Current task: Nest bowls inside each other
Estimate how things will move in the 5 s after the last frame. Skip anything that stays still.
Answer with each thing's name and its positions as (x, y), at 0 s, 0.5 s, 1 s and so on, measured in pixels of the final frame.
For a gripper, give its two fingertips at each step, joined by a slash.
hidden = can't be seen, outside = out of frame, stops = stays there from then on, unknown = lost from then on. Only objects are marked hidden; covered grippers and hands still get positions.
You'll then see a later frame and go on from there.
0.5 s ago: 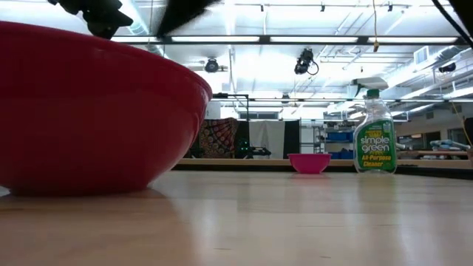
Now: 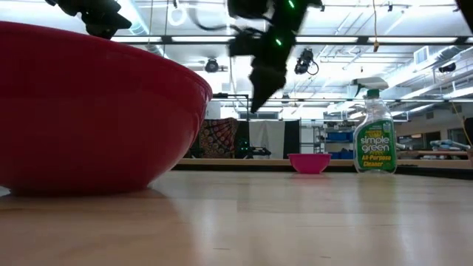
small pink bowl: (309, 163) (306, 159) (304, 155) (284, 133) (187, 67) (123, 56) hidden hidden hidden hidden hidden
robot's left gripper: (129, 25)/(120, 11) (130, 28)/(123, 16) (130, 30)/(122, 17) (127, 34)/(119, 22) (130, 34)/(123, 22) (131, 33)/(124, 22) (125, 35)/(118, 24) (118, 35)/(110, 22) (110, 1)/outside (121, 36)/(108, 22) (115, 26)/(99, 11)
robot's right gripper: (249, 111)/(250, 107) (292, 144)/(297, 138) (304, 174)/(306, 168) (282, 150)/(283, 149) (184, 32)/(185, 33) (105, 96)/(105, 95) (105, 58)/(111, 62) (107, 55)/(114, 59) (168, 61)/(170, 63) (247, 66)/(248, 69) (316, 70)/(317, 75)

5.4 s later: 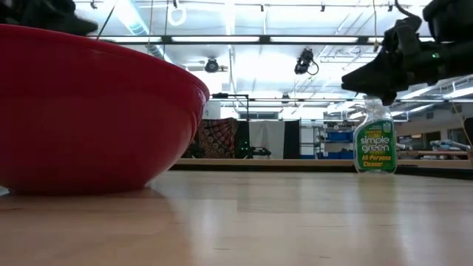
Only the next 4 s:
robot's left gripper: (112, 42)/(96, 27) (110, 65)/(96, 55) (106, 73)/(90, 64) (107, 70)/(92, 59) stops
robot's right gripper: (340, 79)/(340, 85) (354, 76)/(354, 81) (358, 84)/(358, 90) stops

